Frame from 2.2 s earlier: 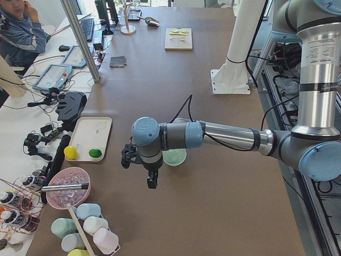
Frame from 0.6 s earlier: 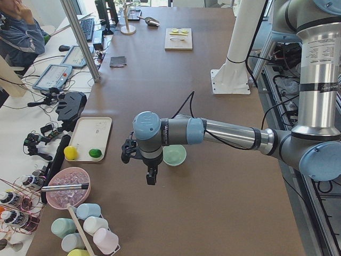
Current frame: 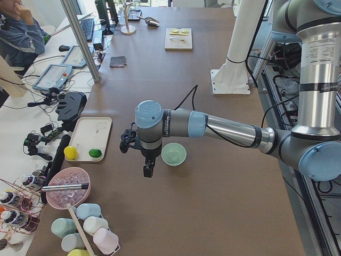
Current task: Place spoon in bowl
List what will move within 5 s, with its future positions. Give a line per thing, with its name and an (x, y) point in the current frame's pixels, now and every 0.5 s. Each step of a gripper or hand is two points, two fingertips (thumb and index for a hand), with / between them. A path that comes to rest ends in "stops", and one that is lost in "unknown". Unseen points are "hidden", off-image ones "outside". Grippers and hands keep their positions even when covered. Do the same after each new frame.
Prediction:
light green bowl: (174, 155) (174, 155) (174, 155) (174, 155) (174, 155) (174, 155) (174, 155) (174, 155) (174, 155) (172, 142) (169, 112)
person's hand: (16, 12)/(15, 4) (14, 13)/(16, 7) (12, 15)/(17, 9) (10, 16)/(17, 11) (10, 16)/(17, 11) (10, 16)/(17, 10) (11, 16)/(17, 10) (11, 16)/(16, 10) (11, 16)/(16, 10) (12, 16)/(16, 9) (14, 15)/(17, 8)
robot's left gripper: (150, 174)/(155, 155) (150, 170)/(155, 151) (151, 162)/(155, 144) (157, 163)/(161, 146) (162, 166)/(166, 150) (164, 170)/(168, 155) (166, 172)/(170, 159) (169, 171)/(173, 159) (171, 168)/(173, 162) (166, 154)/(167, 154) (166, 113)/(166, 113)

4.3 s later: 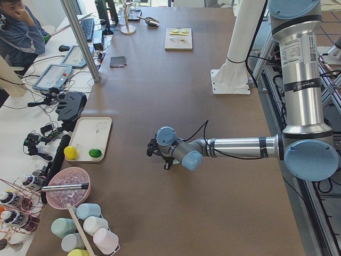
light green bowl: (174, 155) (171, 125) (168, 95) (167, 78) (169, 75) (169, 76) (170, 76) (170, 78) stops
white spoon: (178, 39) (178, 39) (178, 39) (178, 39) (178, 39) (178, 39) (178, 39) (178, 38) (175, 44) (172, 56) (168, 67)
robot's left gripper: (170, 163)/(170, 163) (165, 131)/(165, 131) (167, 97)/(167, 97) (169, 84)/(169, 83) (170, 83)/(170, 82) (170, 82)/(170, 82) (171, 83)/(171, 82) (171, 83)/(171, 79) (164, 92)/(166, 81) (155, 116)/(159, 105) (148, 132)/(155, 120)
robot's right gripper: (173, 2)/outside (172, 2)/outside (171, 12)/(171, 9) (172, 27)/(172, 23) (175, 36)/(176, 32) (176, 40)/(176, 36) (176, 40)/(176, 37) (176, 39)/(176, 38) (171, 40)/(171, 39) (167, 53)/(168, 52) (164, 68)/(165, 67)

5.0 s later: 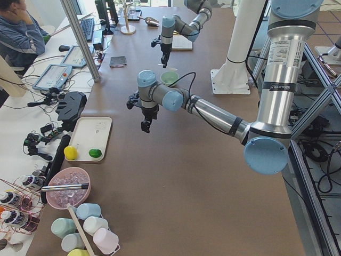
white spoon: (168, 67) (168, 72) (167, 77) stops
person's hand: (15, 16)/(12, 10) (15, 16)/(12, 10) (15, 16)/(13, 10) (15, 16)/(12, 10) (14, 16)/(11, 10) (13, 16)/(9, 10) (15, 15)/(11, 9) (18, 14)/(15, 7) (20, 13)/(18, 6) (19, 13)/(18, 6) (25, 20)/(25, 15)
robot's left gripper: (148, 132)/(155, 120) (147, 134)/(154, 122) (147, 135)/(154, 123) (144, 137)/(151, 124) (137, 145)/(145, 130) (143, 161)/(151, 144) (157, 178)/(163, 160) (161, 184)/(165, 165) (159, 184)/(164, 165) (158, 182)/(163, 163) (158, 181)/(163, 162)
robot's right gripper: (165, 68)/(165, 67) (163, 72)/(164, 71) (162, 73)/(164, 71) (160, 56)/(164, 51) (164, 26)/(164, 21) (166, 9)/(165, 5) (168, 5)/(167, 1) (170, 5)/(169, 1) stops

